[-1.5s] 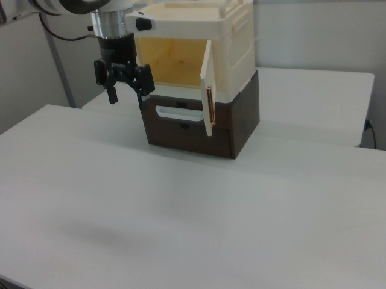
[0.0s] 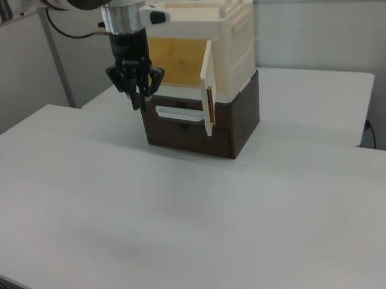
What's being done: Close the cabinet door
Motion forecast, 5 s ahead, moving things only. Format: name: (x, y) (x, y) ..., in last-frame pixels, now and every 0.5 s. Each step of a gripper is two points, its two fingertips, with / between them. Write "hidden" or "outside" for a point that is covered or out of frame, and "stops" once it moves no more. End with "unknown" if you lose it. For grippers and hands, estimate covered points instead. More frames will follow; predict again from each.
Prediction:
cream cabinet door with copper handle: (208, 87) (208, 87) (208, 87) (206, 87) (199, 86) (184, 81) (171, 75) (173, 70) (175, 65) stops
gripper: (147, 110)/(138, 109) (184, 72)/(177, 71) (219, 51)/(211, 50) (237, 78)/(230, 76) (226, 88)/(220, 87) (183, 89)/(180, 88) (155, 86)/(151, 85) (160, 72)/(157, 72) (162, 64)/(159, 63) (163, 67)/(159, 67) (145, 100)/(135, 97)

